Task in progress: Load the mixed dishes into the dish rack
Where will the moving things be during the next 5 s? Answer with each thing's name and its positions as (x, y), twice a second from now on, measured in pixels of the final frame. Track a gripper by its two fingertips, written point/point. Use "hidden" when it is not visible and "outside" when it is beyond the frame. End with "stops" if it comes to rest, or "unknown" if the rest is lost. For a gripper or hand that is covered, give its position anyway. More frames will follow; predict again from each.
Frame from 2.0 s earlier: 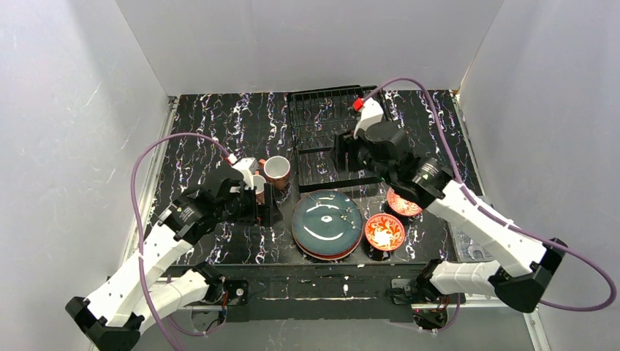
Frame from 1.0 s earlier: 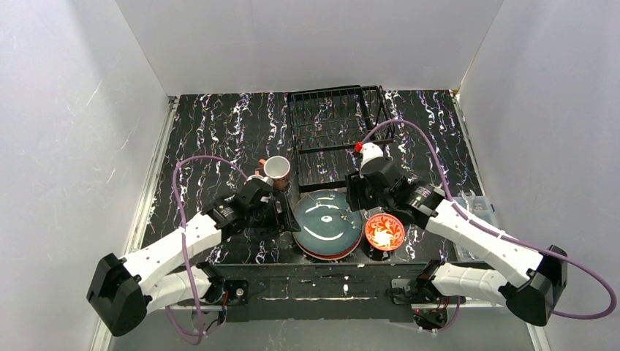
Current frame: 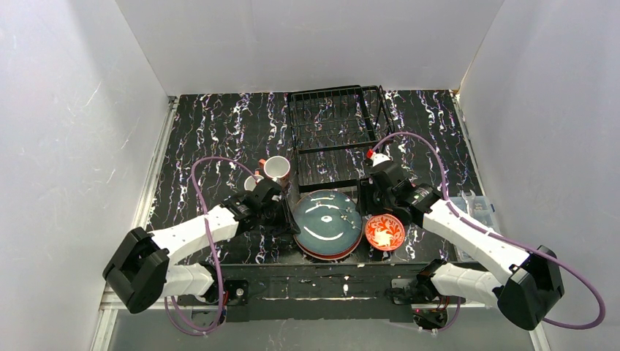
robot's left gripper: (294, 232)/(299, 230) (294, 228)/(296, 227) (287, 228)/(289, 227) (284, 232)/(286, 231) (286, 232)/(287, 231) (287, 233)/(288, 232) stops
robot's right gripper: (357, 208)/(369, 206) (355, 208)/(367, 207) (354, 210)/(365, 208) (345, 217)/(356, 215) stops

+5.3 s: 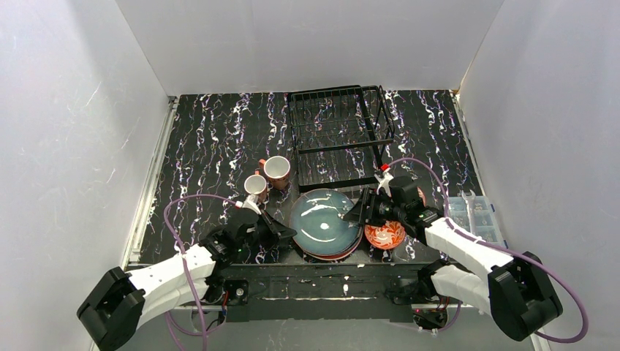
dark teal plate: (325, 222) (328, 218) (330, 215) (329, 221) (329, 224) (336, 221) (340, 208) (341, 186) (341, 163) (344, 134) (350, 105)
robot's left gripper: (292, 235)/(292, 235) (295, 234)/(296, 234) (301, 230)/(301, 229) (295, 233)/(296, 232) (282, 242)/(292, 238) (266, 249)/(283, 244) (264, 232)/(283, 229) (254, 222)/(274, 222) (244, 215)/(264, 216) stops
robot's right gripper: (345, 217)/(355, 219) (346, 214)/(354, 216) (352, 209)/(356, 210) (353, 214)/(353, 214) (355, 220)/(355, 220) (360, 219)/(360, 219) (367, 213)/(367, 213) (370, 196)/(370, 196) (372, 169)/(372, 169) (373, 143)/(373, 143) (379, 113)/(379, 113)

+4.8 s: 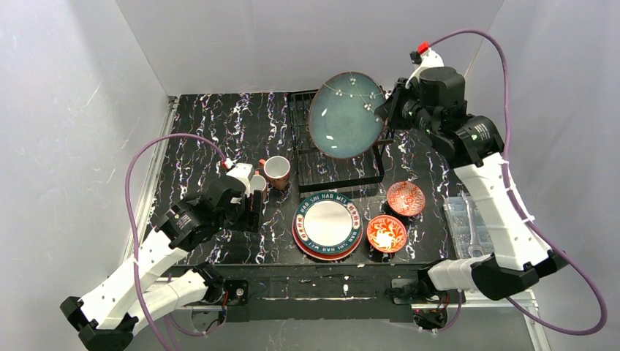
dark teal plate: (348, 114) (359, 91) (374, 79) (380, 77) (379, 73) (367, 71) hidden hidden hidden hidden hidden
robot's right gripper: (379, 109)/(379, 109) (389, 87)/(389, 87) (406, 74)/(406, 74) (412, 72)/(412, 72) (411, 66)/(411, 66) (388, 63)/(388, 63) (397, 58)/(397, 58) (399, 60)/(399, 60) (395, 69)/(395, 69) stops

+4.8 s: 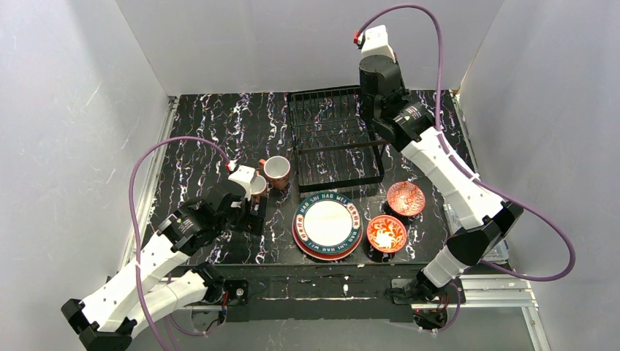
robot's right gripper: (398, 73)/(398, 73) (396, 78)/(396, 78) (399, 83)/(399, 83) (403, 88)/(403, 88) (404, 90)/(404, 90) (392, 94)/(392, 94) (385, 95)/(393, 93) (383, 93)/(397, 91) (381, 94)/(405, 91) (368, 126)/(396, 118) (359, 167)/(382, 158)

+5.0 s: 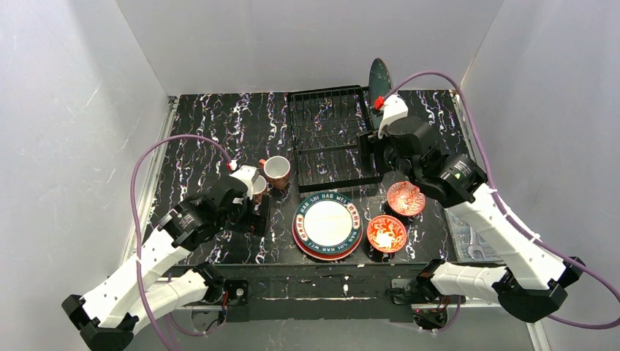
white plate with lettered green rim: (327, 223) (327, 223) (327, 223) (327, 223) (327, 223) (327, 223) (327, 224) (324, 224) (320, 225) (316, 226) (314, 226)
robot's left gripper: (240, 216)/(270, 223) (251, 227)/(279, 228) (270, 234)/(291, 228) (283, 228)/(296, 224) (287, 228)/(297, 225) (291, 229)/(298, 227) (294, 228)/(297, 227) (292, 227)/(294, 227) (285, 228)/(287, 227) (282, 231)/(284, 230) (281, 231)/(283, 231)
robot's right gripper: (358, 155)/(383, 147) (357, 187)/(377, 181) (360, 195)/(378, 191) (362, 196)/(381, 192) (362, 196)/(381, 192) (362, 198)/(381, 195) (362, 198)/(381, 195) (362, 198)/(381, 195) (357, 205)/(374, 201) (348, 216)/(364, 212) (341, 221)/(357, 218)

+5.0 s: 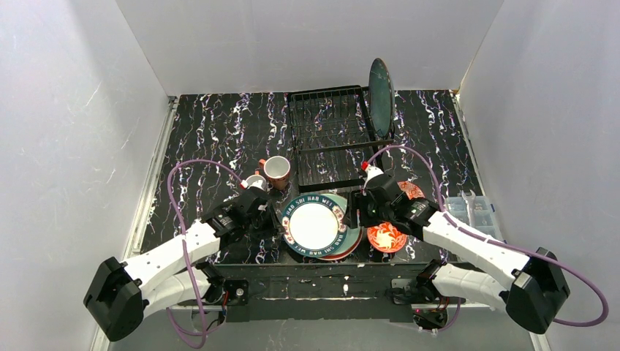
white plate with lettered green rim: (314, 226) (313, 225) (313, 225) (313, 225) (313, 226) (314, 226) (315, 225) (316, 222) (319, 216) (327, 200) (335, 183)
robot's left gripper: (281, 231)/(283, 230) (280, 232)/(282, 232) (280, 233)/(282, 232) (281, 233)/(282, 233) (281, 233)/(282, 233) (280, 235)/(282, 234) (280, 235)/(283, 234) (268, 232)/(287, 230) (259, 220)/(287, 220) (247, 203)/(277, 208) (235, 202)/(266, 208)
robot's right gripper: (343, 220)/(359, 217) (337, 224)/(353, 221) (334, 224)/(348, 223) (332, 224)/(342, 223) (333, 225)/(337, 225) (334, 223)/(334, 223) (336, 223)/(336, 223) (339, 214)/(339, 214) (342, 208)/(342, 208) (351, 195)/(351, 195) (361, 171)/(361, 170)

